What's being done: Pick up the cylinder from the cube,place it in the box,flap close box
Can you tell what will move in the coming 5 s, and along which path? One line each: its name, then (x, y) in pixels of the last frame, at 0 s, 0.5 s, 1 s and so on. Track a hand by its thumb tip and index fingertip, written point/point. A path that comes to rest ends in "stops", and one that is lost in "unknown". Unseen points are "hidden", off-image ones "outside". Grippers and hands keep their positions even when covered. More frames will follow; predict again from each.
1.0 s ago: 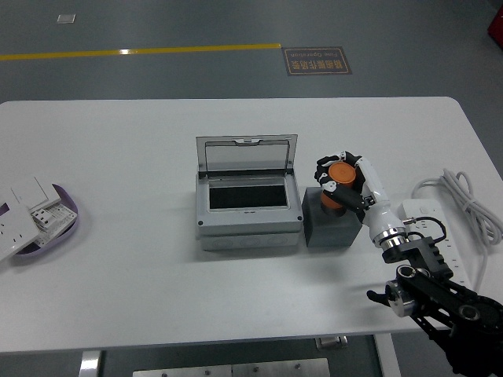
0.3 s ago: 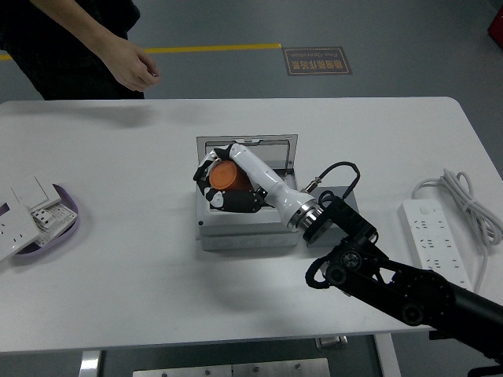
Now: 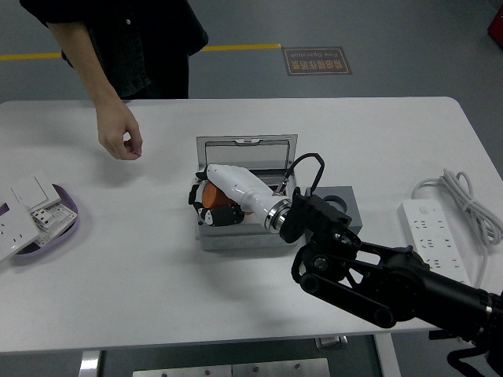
orange cylinder: (226, 197) (246, 192) (243, 197) (243, 200) (243, 202) (243, 202) (243, 206) stops
transparent hinged box lid: (247, 154) (247, 154) (247, 154) (246, 156) (246, 156) (246, 161) (247, 182) (248, 197) stops
white and black robot hand: (200, 212)/(191, 201) (226, 203)/(219, 192) (217, 210)/(210, 183) (206, 169)/(212, 142) (213, 142)/(228, 112) (224, 163)/(233, 139) (229, 193)/(235, 171) (265, 179)/(265, 159) (337, 126)/(327, 104) (414, 100)/(401, 72) (417, 96)/(402, 64)
human hand on the left: (139, 153)/(135, 158) (106, 185)/(101, 185) (210, 126)/(203, 137) (214, 135)/(198, 160) (216, 137)/(197, 168) (217, 138)/(200, 165) (217, 142)/(201, 165) (160, 123)/(148, 141) (32, 68)/(26, 72) outside outside
human hand on the right: outside outside (299, 123)/(307, 137) (281, 132)/(301, 158) (273, 136)/(297, 172) (272, 137)/(298, 168) (273, 142)/(300, 166) (276, 146)/(301, 170) outside outside outside

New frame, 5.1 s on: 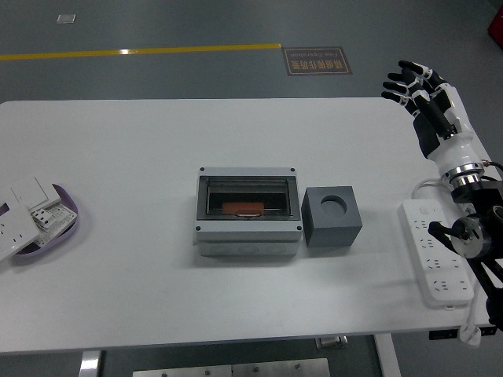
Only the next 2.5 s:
white and black robot hand: (414, 96)/(398, 64) (407, 108)/(391, 77) (398, 113)/(381, 82) (390, 115)/(373, 86) (396, 114)/(377, 86) (400, 111)/(381, 84)

